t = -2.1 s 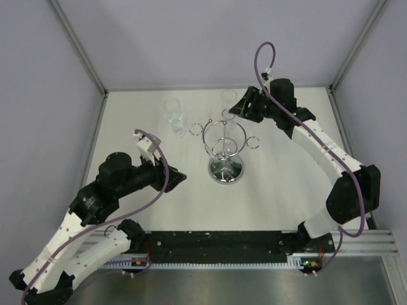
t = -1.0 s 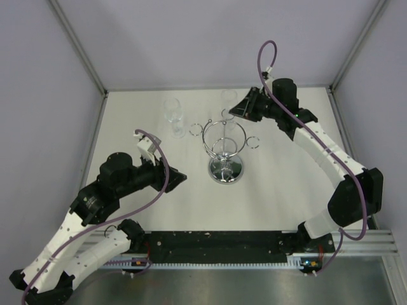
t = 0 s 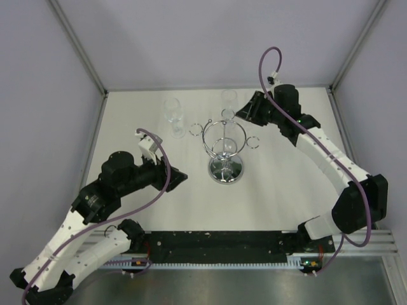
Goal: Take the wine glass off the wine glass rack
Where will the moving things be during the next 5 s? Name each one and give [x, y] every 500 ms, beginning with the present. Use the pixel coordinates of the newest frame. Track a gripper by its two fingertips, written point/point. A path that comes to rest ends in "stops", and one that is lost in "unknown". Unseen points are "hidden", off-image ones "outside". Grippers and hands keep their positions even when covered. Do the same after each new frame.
clear wine glass: [229, 135] [229, 135] [230, 134] [233, 128] [235, 119] [231, 111] [220, 102] [212, 93] [216, 82] [226, 91] [222, 114]
robot's left gripper: [179, 171]/[187, 175] [179, 171]/[187, 175] [179, 171]/[187, 175] [179, 171]/[187, 175] [179, 171]/[187, 175] [179, 171]/[187, 175] [179, 171]/[187, 175] [179, 171]/[187, 175] [187, 162]/[194, 166] [201, 152]/[204, 152] [208, 149]/[209, 147]
robot's right gripper: [237, 114]/[243, 116] [233, 114]/[238, 116] [234, 114]/[234, 114] [234, 113]/[234, 113] [231, 104]/[231, 104] [230, 97]/[230, 97] [224, 84]/[224, 84] [219, 75]/[219, 75] [227, 66]/[227, 66] [243, 97]/[243, 97] [245, 135]/[245, 134]

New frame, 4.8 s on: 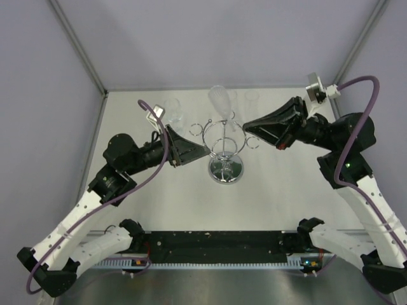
clear wine glass: [224, 109] [218, 125] [206, 133] [207, 126] [210, 127] [213, 144] [203, 163] [198, 172] [201, 172] [205, 172] [227, 174]
robot's left gripper: [208, 151]/[210, 149] [211, 148]/[211, 145] [215, 147]/[214, 143] [216, 146]/[216, 145] [218, 148]/[218, 148] [213, 171]/[213, 171] [200, 191]/[200, 192] [196, 197]/[196, 198] [199, 196]/[199, 196] [197, 192]/[198, 199] [190, 174]/[195, 185]
robot's right gripper: [243, 125]/[243, 125] [238, 149]/[238, 149] [224, 160]/[224, 160] [215, 162]/[215, 161] [221, 168]/[223, 153] [241, 150]/[247, 129] [223, 142]/[229, 126] [213, 148]/[216, 135] [210, 154]/[210, 148] [213, 155]/[213, 154] [234, 162]/[234, 162]

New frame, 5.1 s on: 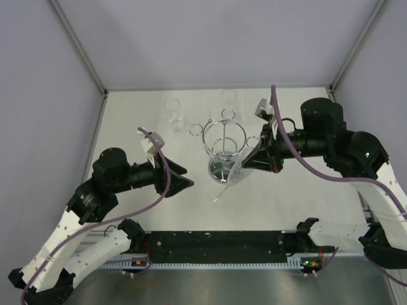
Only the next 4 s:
clear wine glass: [234, 175] [268, 160] [270, 137] [263, 120] [258, 116] stops
robot's left gripper: [187, 171]/[194, 181] [185, 168]/[192, 177] [184, 167]/[194, 177] [181, 166]/[196, 179] [171, 164]/[188, 176] [170, 163]/[188, 175] [169, 162]/[187, 174] [169, 162]/[187, 173] [158, 151]/[180, 158]
robot's right gripper: [242, 163]/[242, 163] [269, 144]/[269, 144] [272, 122]/[272, 122] [261, 109]/[261, 109] [257, 108]/[258, 108] [255, 109]/[258, 109] [253, 110]/[259, 109] [251, 99]/[270, 98] [260, 103]/[286, 105]

